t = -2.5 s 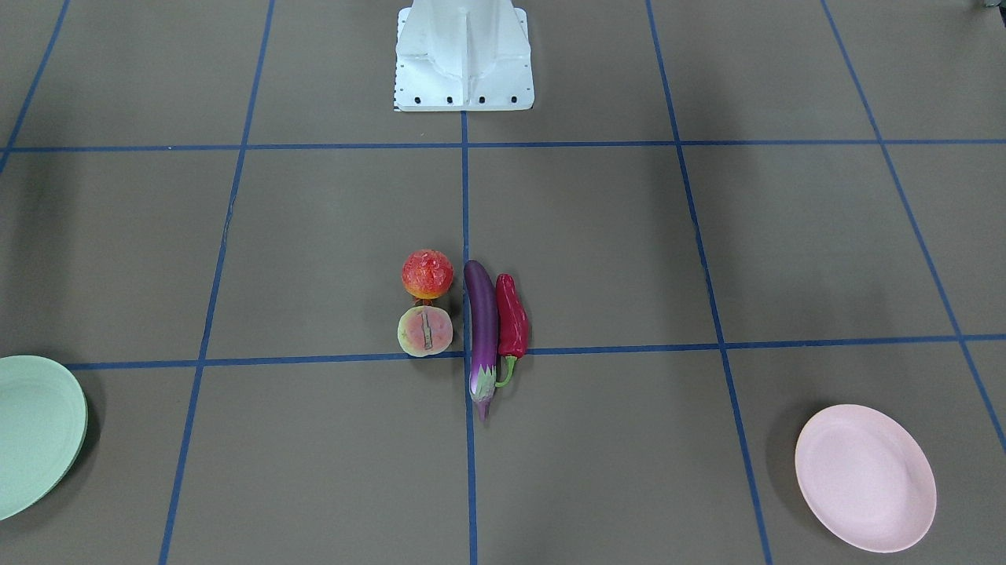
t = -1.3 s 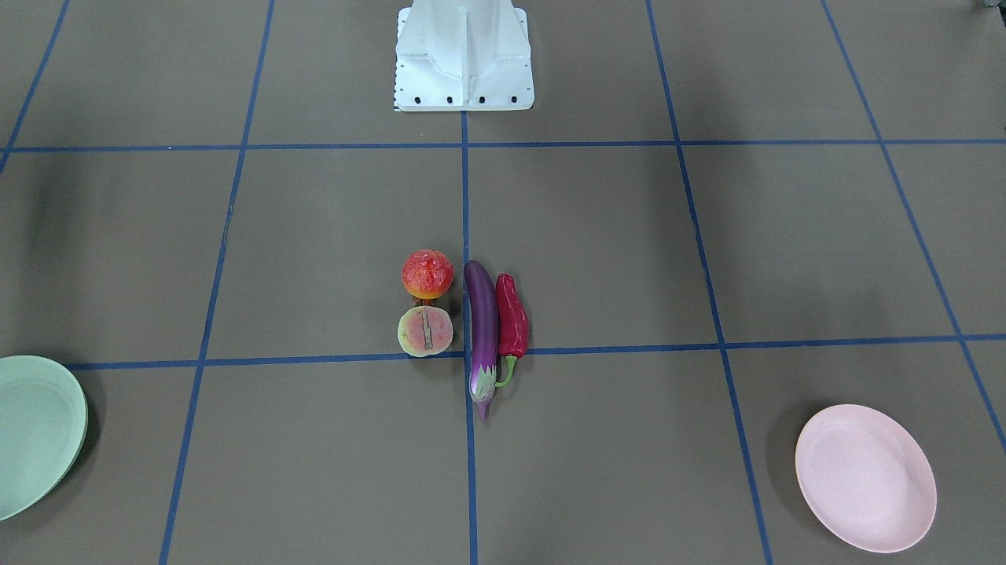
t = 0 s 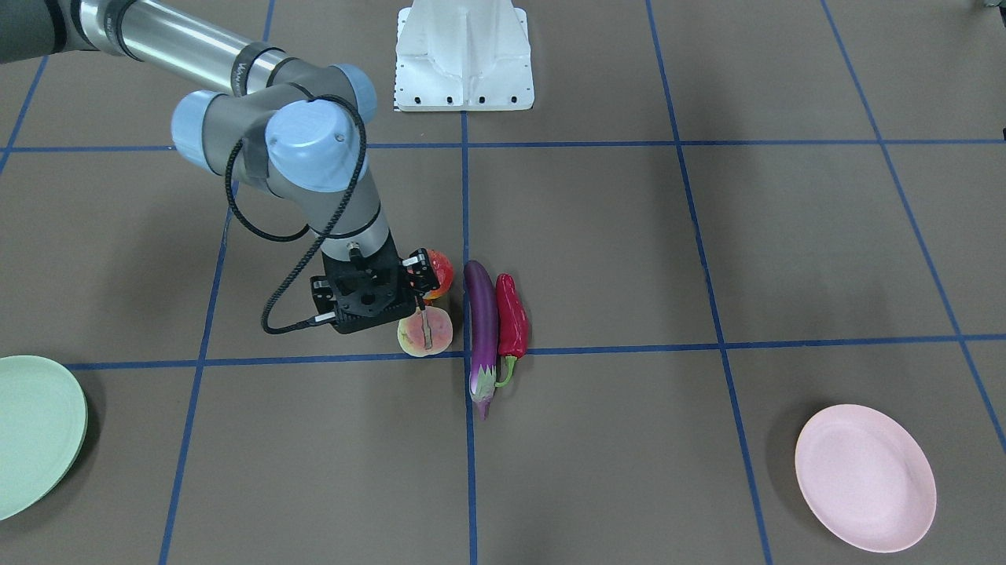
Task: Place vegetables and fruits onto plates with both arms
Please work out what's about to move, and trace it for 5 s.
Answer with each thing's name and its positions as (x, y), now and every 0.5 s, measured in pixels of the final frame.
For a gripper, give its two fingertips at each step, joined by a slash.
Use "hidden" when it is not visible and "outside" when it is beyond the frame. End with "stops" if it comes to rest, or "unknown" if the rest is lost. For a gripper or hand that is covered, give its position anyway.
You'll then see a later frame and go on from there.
pale pink peach: (424, 331) (424, 331) (424, 331) (424, 331) (424, 331) (424, 331) (400, 348) (363, 374) (260, 389) (3, 413) (7, 415)
robot's right gripper: (420, 304)/(358, 322) (442, 312)/(383, 329) (444, 316)/(386, 332) (450, 319)/(393, 335) (455, 318)/(398, 335) (452, 319)/(397, 335) (447, 324)/(396, 338) (383, 359)/(328, 378) (174, 392)/(114, 426) (12, 392)/outside (18, 388)/outside

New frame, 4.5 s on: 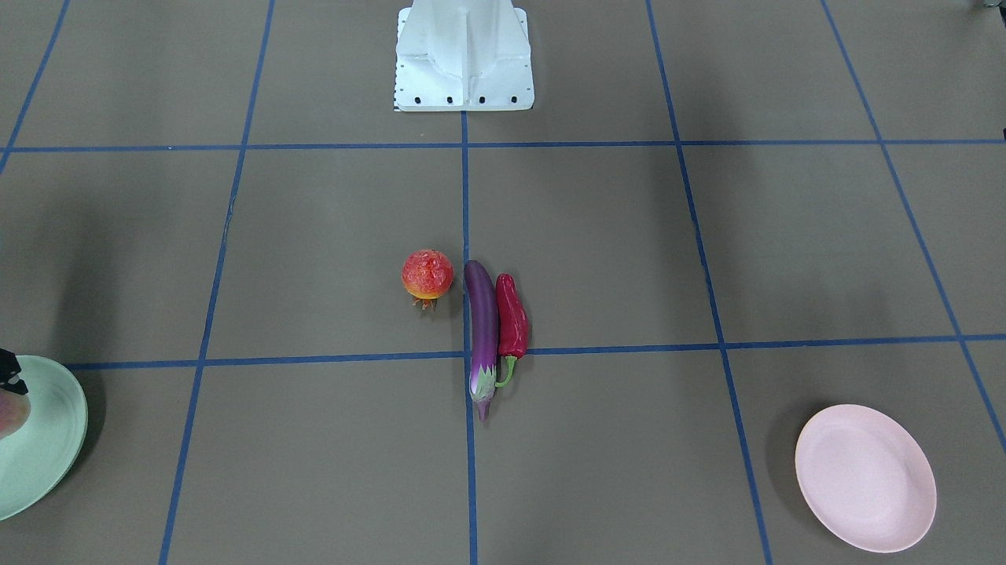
red pomegranate: (428, 276) (428, 276) (428, 276) (428, 276) (428, 276) (418, 287) (404, 302) (273, 351) (84, 417) hidden hidden
robot's right gripper: (12, 392)/outside (18, 388)/outside (235, 348)/(166, 370) (431, 281)/(369, 292) (456, 263)/(399, 272) (453, 267)/(399, 275) (440, 283)/(391, 292) (328, 341)/(270, 361) (97, 405)/(34, 442) outside outside

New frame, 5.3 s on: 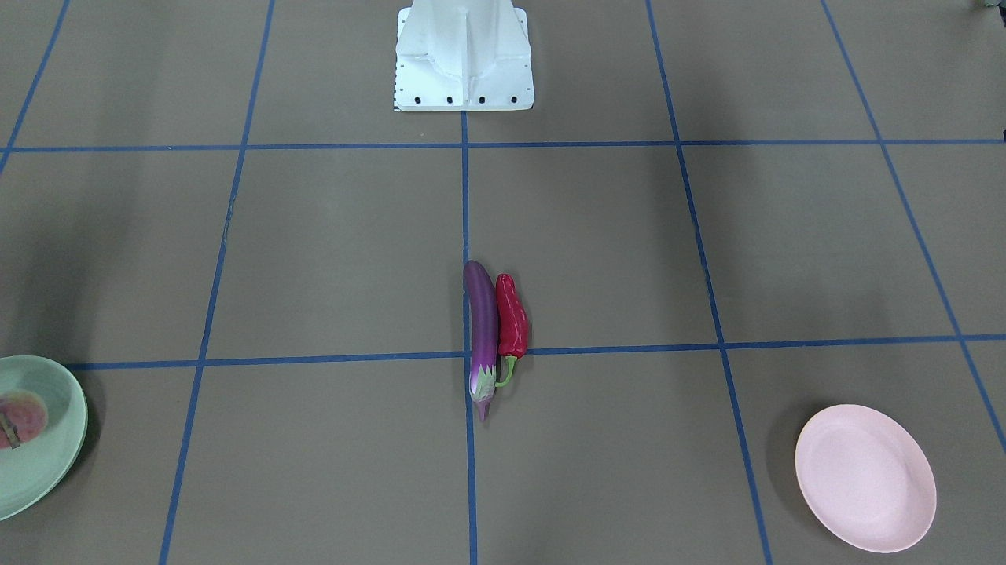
red chili pepper: (511, 325) (511, 325) (511, 325) (511, 325) (511, 325) (511, 325) (511, 325) (514, 325) (523, 325) (536, 344) (659, 398)
robot's left gripper: outside/(1004, 141) outside/(1004, 141) outside outside/(994, 201) (843, 257)/(785, 241) (636, 289)/(579, 289) (565, 309)/(510, 314) (551, 321)/(498, 325) (534, 325)/(512, 327) (534, 335)/(514, 336) (664, 416)/(642, 413)

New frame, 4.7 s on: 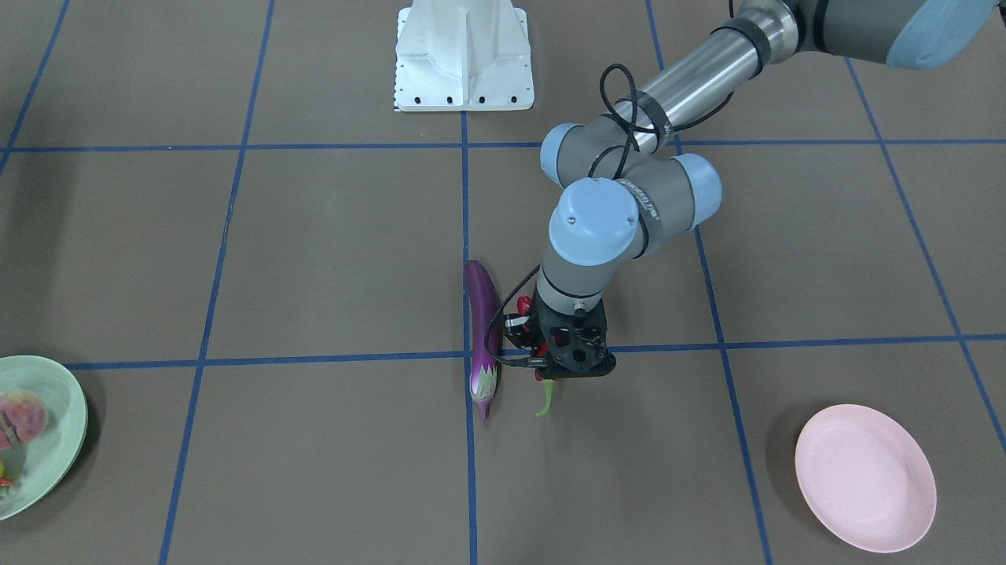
red chili pepper: (541, 350) (718, 423) (847, 474) (877, 485) stops
purple eggplant: (483, 336) (483, 336) (483, 336) (483, 336) (483, 336) (483, 336) (483, 336) (483, 336) (483, 336) (528, 365) (670, 419)
robot's left gripper: (557, 355)/(537, 355) (736, 445)/(712, 441) (883, 492)/(850, 486) (894, 489)/(818, 476) (704, 398)/(638, 397) (554, 327)/(495, 333) (520, 310)/(467, 317) (506, 306)/(463, 312) (491, 314)/(465, 316) (506, 338)/(482, 339) (677, 424)/(649, 420)

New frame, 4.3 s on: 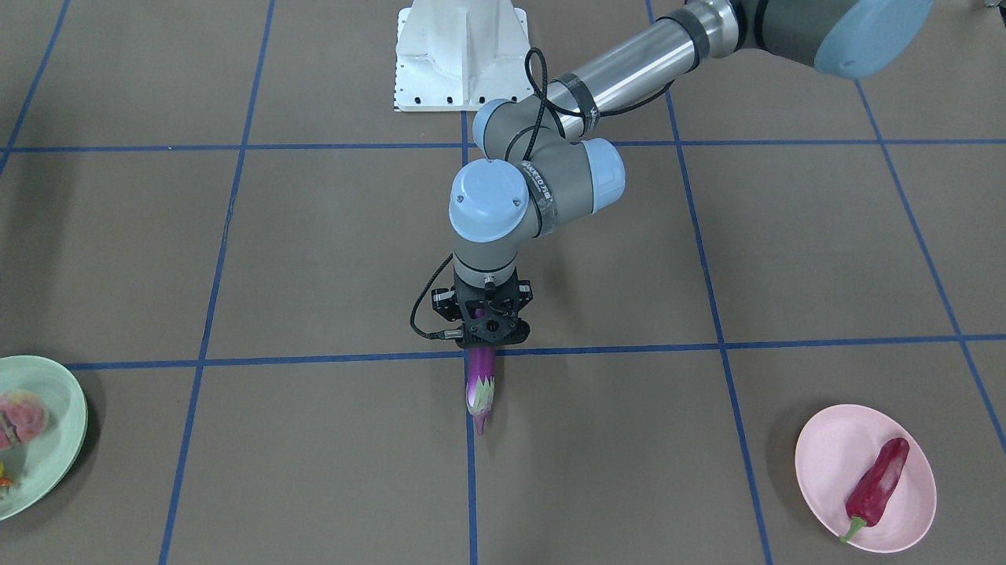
purple eggplant: (481, 347) (623, 401) (765, 455) (855, 490) (839, 488) (857, 492) stops
robot's left gripper: (492, 324)/(468, 326) (600, 391)/(573, 389) (826, 471)/(796, 463) (867, 474)/(838, 464) (871, 471)/(828, 452) (914, 471)/(843, 442) (983, 412)/(909, 391) outside outside outside outside

